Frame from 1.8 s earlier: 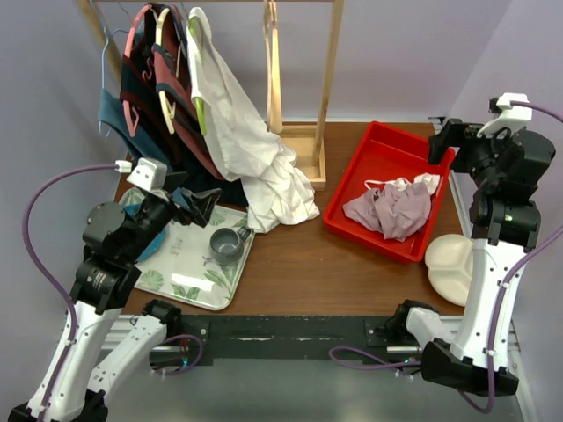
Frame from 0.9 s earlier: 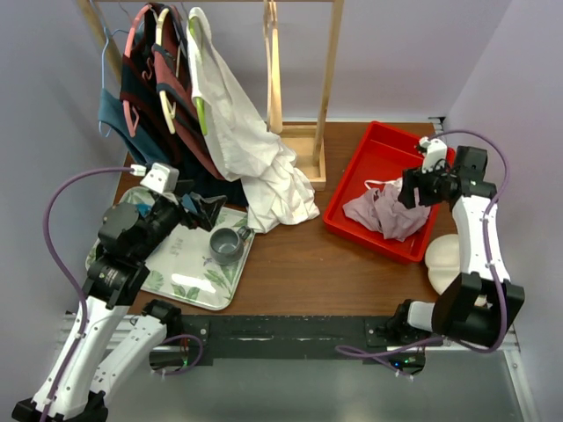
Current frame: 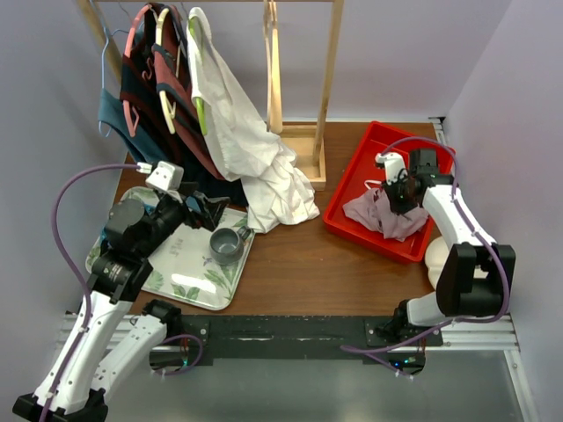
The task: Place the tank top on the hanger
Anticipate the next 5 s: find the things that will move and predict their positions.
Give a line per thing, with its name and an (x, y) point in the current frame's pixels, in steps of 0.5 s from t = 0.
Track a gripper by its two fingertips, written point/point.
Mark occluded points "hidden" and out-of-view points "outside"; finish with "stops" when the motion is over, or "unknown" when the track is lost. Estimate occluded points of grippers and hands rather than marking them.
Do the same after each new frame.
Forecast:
mauve tank top: (391, 210) (391, 210) (391, 211) (394, 186) (370, 171) (329, 196) (322, 240) (321, 244) (321, 244) (318, 243) (315, 211)
robot's left gripper: (199, 184)/(228, 197) (204, 186)/(232, 199) (205, 186)/(233, 199) (208, 186)/(235, 199) (228, 184)/(249, 200) (244, 193)/(259, 209) (258, 225)/(273, 241) (263, 261)/(279, 278) (256, 263)/(271, 276) (263, 273)/(263, 273) (264, 198)/(264, 198)
robot's right gripper: (392, 209)/(394, 209) (404, 155)/(404, 155) (382, 221)/(395, 213) (410, 157)/(410, 157) (406, 81)/(406, 81) (356, 117)/(356, 117) (368, 204)/(381, 195) (352, 276)/(350, 252) (352, 291)/(347, 270) (349, 272)/(349, 272) (358, 172)/(358, 172)

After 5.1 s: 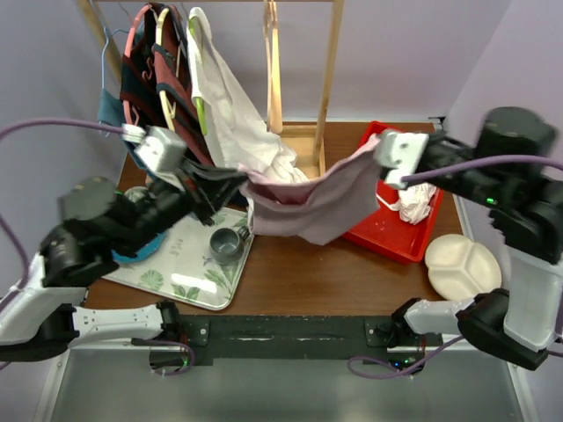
mauve tank top: (314, 199) (285, 234) (289, 285) stops
beige hanger with thick hook: (267, 58) (267, 58) (267, 58) (267, 58) (267, 58) (267, 58) (265, 58) (260, 56) (254, 53) (235, 59) (228, 98)
robot's left gripper: (249, 173)/(249, 173) (262, 171)/(262, 171) (266, 252)/(266, 252) (261, 230)/(282, 244) (243, 99)/(272, 104) (251, 78)/(274, 80) (248, 84)/(265, 86) (258, 84)/(259, 84) (247, 80)/(248, 80) (229, 85)/(230, 85) (186, 150)/(187, 151)
robot's right gripper: (378, 137)/(378, 136) (374, 156)/(375, 155) (348, 247)/(348, 246) (344, 245)/(354, 217) (345, 230)/(357, 209) (344, 230)/(355, 209) (343, 230)/(354, 208) (344, 230)/(355, 208) (344, 229)/(356, 208) (345, 230)/(356, 209) (349, 241)/(355, 215)

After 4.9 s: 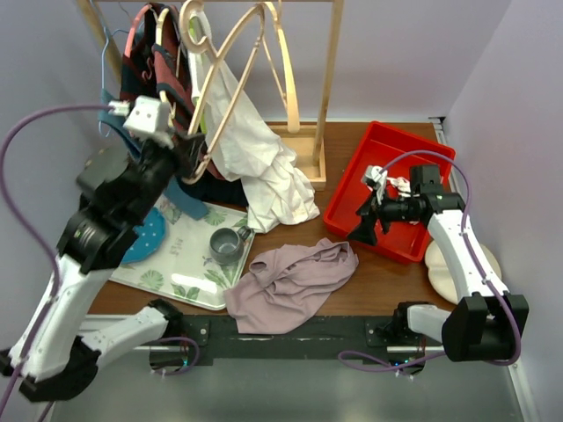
beige hanger with thick hook: (223, 83) (243, 140) (290, 194) (303, 219) (309, 228) (313, 231) (317, 238) (328, 240) (345, 239) (357, 231) (362, 230)
robot's left gripper: (200, 132)/(202, 132) (181, 200)/(182, 201) (246, 224)/(247, 225) (257, 239)/(258, 240) (262, 244)/(263, 245) (269, 245)/(269, 246) (271, 248)/(272, 248) (273, 251)/(273, 252) (263, 246)/(274, 264) (263, 269)/(276, 281) (270, 261)/(270, 261)
robot's right gripper: (347, 237)/(355, 213) (363, 214)/(368, 176) (367, 241)/(375, 199) (364, 242)/(370, 203) (357, 236)/(360, 202) (338, 249)/(334, 224) (349, 239)/(352, 208) (339, 242)/(339, 241) (363, 239)/(363, 238) (378, 228)/(378, 227) (376, 235)/(376, 234)

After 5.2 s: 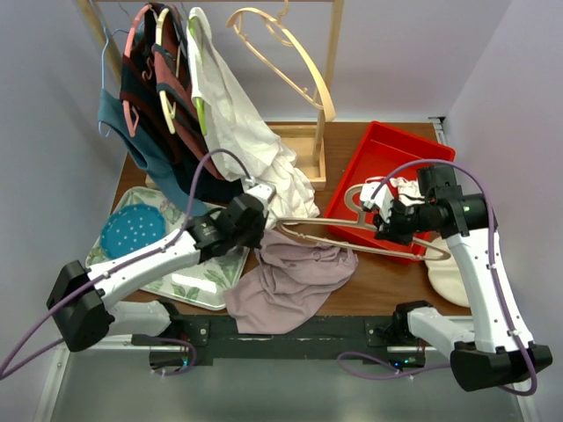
beige hanger with thick hook: (362, 232) (355, 239) (342, 241) (332, 231) (310, 239) (307, 237) (306, 239) (297, 238) (289, 236) (282, 218) (278, 216)
robot's left gripper: (262, 235)/(262, 235) (263, 224)/(263, 224) (265, 223)/(265, 223) (257, 215)/(257, 215) (262, 215)/(262, 215) (241, 190)/(257, 211) (270, 227)/(277, 252) (271, 239)/(276, 255) (266, 249)/(267, 251) (261, 243)/(263, 245) (262, 246)/(263, 247)
robot's right gripper: (376, 235)/(376, 234) (370, 242)/(370, 241) (358, 244)/(358, 243) (342, 233)/(342, 232) (326, 241)/(326, 240) (325, 235)/(325, 234) (324, 235)/(324, 234) (325, 235)/(325, 234) (327, 231)/(324, 207) (343, 232)/(350, 209) (321, 237)/(334, 229)

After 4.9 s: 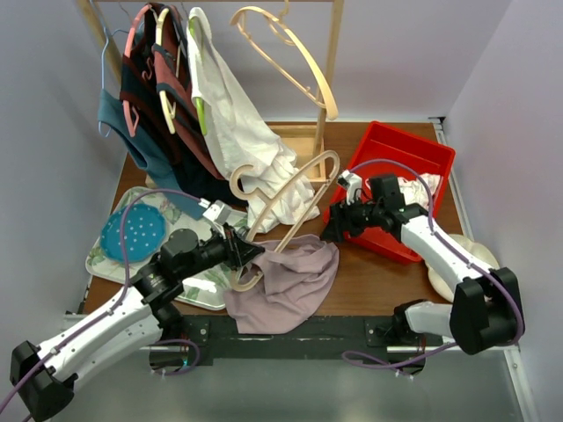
mauve tank top: (282, 284) (282, 284) (283, 282) (292, 267) (296, 261) (290, 257) (284, 252) (261, 186) (259, 139) (260, 128) (259, 129)
beige hanger with thick hook: (279, 216) (273, 212) (272, 214) (283, 224) (289, 226) (283, 216) (277, 206) (234, 130) (224, 74) (230, 57) (231, 57)
robot's left gripper: (262, 246)/(263, 247) (260, 243)/(261, 244) (258, 245)/(259, 246) (262, 254)/(263, 255) (265, 254)/(267, 256) (268, 249)/(270, 250) (255, 231)/(257, 233) (226, 154)/(229, 154) (232, 100)/(235, 100) (237, 73)/(240, 73) (236, 73)/(238, 73)
robot's right gripper: (321, 237)/(335, 228) (313, 243)/(325, 237) (321, 240)/(321, 240) (362, 177)/(362, 177) (370, 170)/(370, 170) (359, 170)/(359, 170) (366, 174)/(391, 152) (380, 185)/(403, 182) stops

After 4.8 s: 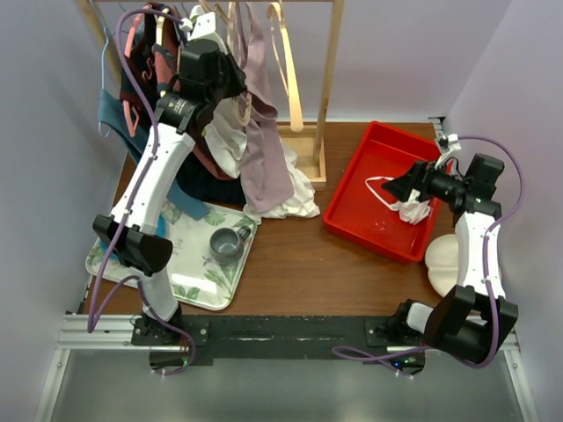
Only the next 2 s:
beige hanger with thick hook: (236, 55) (223, 59) stops
light wooden hanger: (286, 62) (276, 60) (272, 58) (271, 56) (267, 57)
robot's left gripper: (240, 74)/(243, 73) (232, 71)/(244, 67) (185, 95)/(216, 91) (190, 170)/(221, 183) (191, 179)/(222, 193)
robot's right gripper: (383, 185)/(401, 180) (384, 185)/(402, 180) (387, 194)/(407, 185) (424, 170)/(460, 167) (434, 157)/(474, 155)

